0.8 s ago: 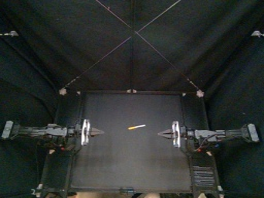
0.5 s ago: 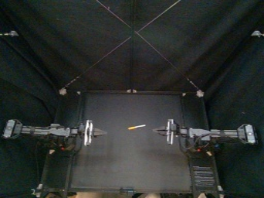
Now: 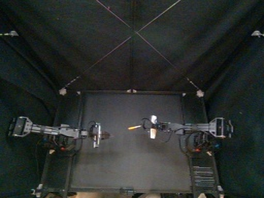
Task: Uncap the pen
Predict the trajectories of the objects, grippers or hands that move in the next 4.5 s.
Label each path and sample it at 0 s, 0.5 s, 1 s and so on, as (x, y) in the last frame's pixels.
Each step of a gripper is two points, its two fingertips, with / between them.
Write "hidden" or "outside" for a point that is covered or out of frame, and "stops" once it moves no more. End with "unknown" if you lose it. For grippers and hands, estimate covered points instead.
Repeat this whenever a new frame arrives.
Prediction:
white pen body: (139, 126) (139, 126) (137, 128) (134, 130) (129, 131) (126, 131) (125, 131) (125, 131) (126, 132) (130, 132)
orange pen cap: (132, 128) (132, 128) (130, 129) (126, 130) (121, 130) (118, 131) (117, 131) (117, 131) (117, 131) (111, 131)
robot's left gripper: (111, 137)/(111, 137) (112, 137)/(112, 140) (113, 135)/(112, 142) (113, 130)/(113, 137) (113, 127)/(114, 135) (114, 127)/(114, 135) (117, 127)/(118, 136) (117, 128)/(118, 135) (116, 130)/(117, 133) (111, 130)/(111, 133)
robot's right gripper: (145, 131)/(145, 129) (144, 133)/(145, 125) (146, 133)/(147, 126) (144, 134)/(144, 133) (136, 135)/(136, 133) (133, 137)/(133, 135) (132, 137)/(132, 135) (132, 138)/(132, 135) (133, 138)/(133, 136) (139, 138)/(139, 136)

